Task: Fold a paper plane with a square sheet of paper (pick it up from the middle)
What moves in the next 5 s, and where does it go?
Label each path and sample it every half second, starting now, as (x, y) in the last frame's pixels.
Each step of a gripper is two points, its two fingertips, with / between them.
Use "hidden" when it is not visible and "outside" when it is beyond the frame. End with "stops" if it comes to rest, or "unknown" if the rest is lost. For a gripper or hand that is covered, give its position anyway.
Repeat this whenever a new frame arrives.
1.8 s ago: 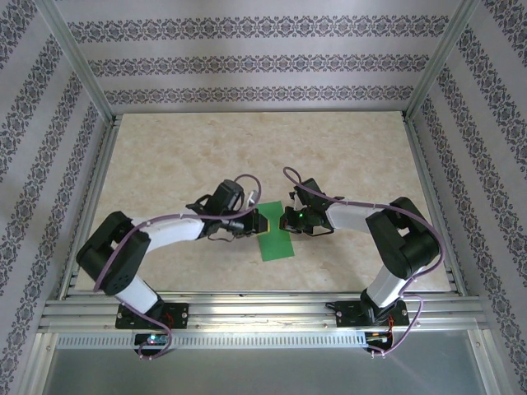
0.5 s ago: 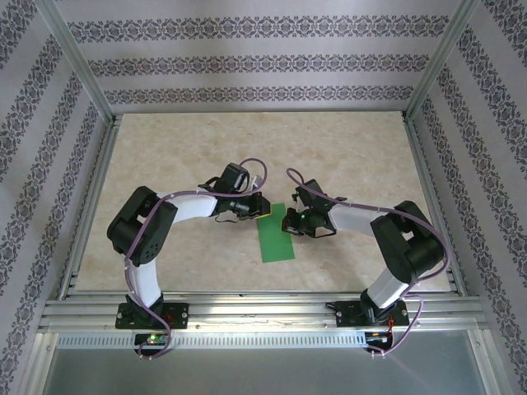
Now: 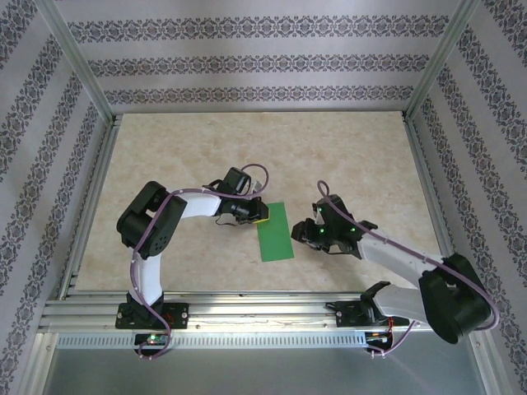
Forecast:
robot's left gripper: (266, 218)/(268, 217) (267, 208)/(269, 207) (260, 200)/(263, 200) (260, 202)/(262, 201) (261, 202)/(263, 201) (261, 207)/(264, 206) stops
robot's right gripper: (292, 235)/(298, 238) (299, 246)/(305, 250) (299, 246)/(306, 251) (299, 247)/(306, 251) (297, 247)/(305, 252) (291, 246)/(299, 250) (289, 249)/(297, 254) (286, 252)/(294, 256) (280, 245)/(287, 250) (275, 256)/(284, 263) (270, 254)/(277, 263)

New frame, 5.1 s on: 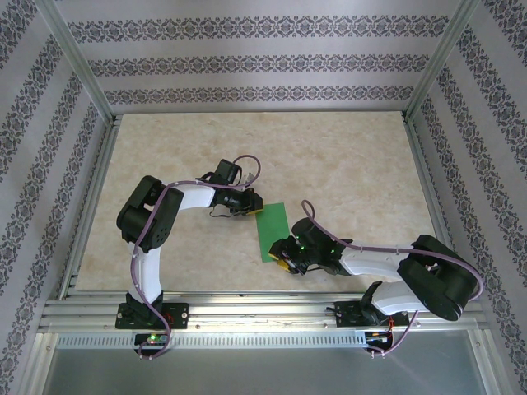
robot's right gripper: (270, 254)/(277, 262) (268, 243)/(275, 251) (283, 249)/(291, 257) (284, 254)/(292, 262) (284, 254)/(292, 261) (290, 242)/(297, 248) (286, 248)/(294, 254) (279, 244)/(287, 250) (287, 252)/(295, 258) (287, 253)/(294, 258) (280, 245)/(287, 250)

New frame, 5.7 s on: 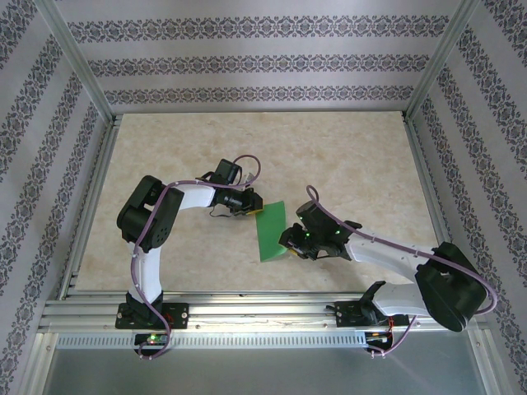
robot's right gripper: (281, 243)/(288, 248) (285, 247)/(288, 249) (283, 247)/(288, 250) (285, 248)/(291, 253) (284, 254)/(291, 258) (279, 250)/(285, 253) (282, 252)/(289, 257) (280, 254)/(287, 258) (276, 247)/(283, 251) (264, 258)/(273, 263) (261, 258)/(269, 266)

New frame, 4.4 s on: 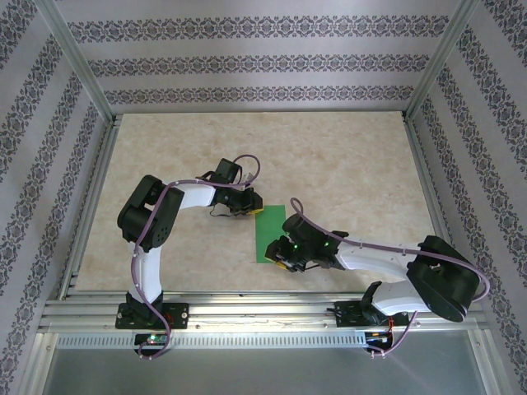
green folded paper: (271, 234) (271, 234) (273, 230) (276, 227) (278, 224) stops
robot's right gripper: (267, 257)/(276, 262) (261, 259)/(268, 266) (264, 249)/(271, 256) (274, 241)/(281, 249) (278, 241)/(288, 248) (290, 235)/(301, 241) (299, 229)/(310, 237) (297, 231)/(308, 239) (295, 228)/(305, 236) (290, 218)/(300, 225) (285, 215)/(293, 220)

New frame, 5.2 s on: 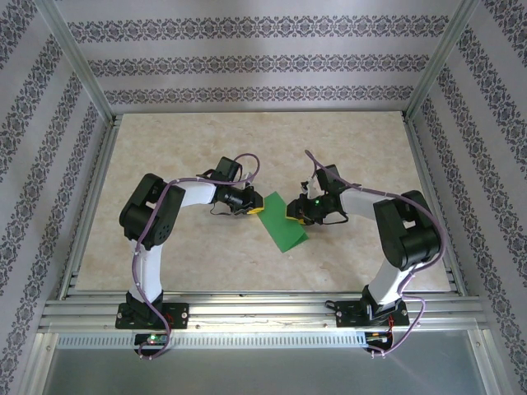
robot's left gripper: (261, 209)/(264, 208) (257, 208)/(264, 205) (257, 214)/(265, 213) (274, 236)/(283, 245) (280, 245)/(288, 259) (280, 245)/(283, 250) (281, 249)/(281, 249) (282, 235)/(282, 235) (285, 235)/(285, 235) (285, 238)/(285, 238) (277, 234)/(277, 234)
robot's right gripper: (286, 216)/(290, 218) (291, 219)/(291, 219) (283, 225)/(288, 230) (282, 225)/(284, 226) (282, 225)/(283, 226) (282, 224)/(284, 226) (282, 224)/(284, 226) (296, 219)/(304, 227) (300, 241)/(300, 241) (294, 245)/(294, 245) (294, 244)/(294, 244)

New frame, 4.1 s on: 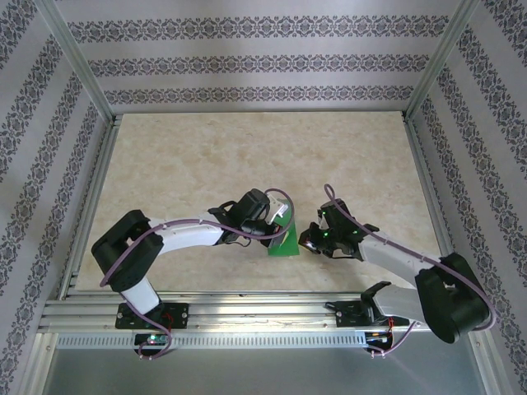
robot's left gripper: (285, 236)/(285, 236) (285, 239)/(285, 239) (277, 233)/(277, 233) (274, 231)/(274, 231) (272, 230)/(272, 230) (269, 231)/(269, 231) stops

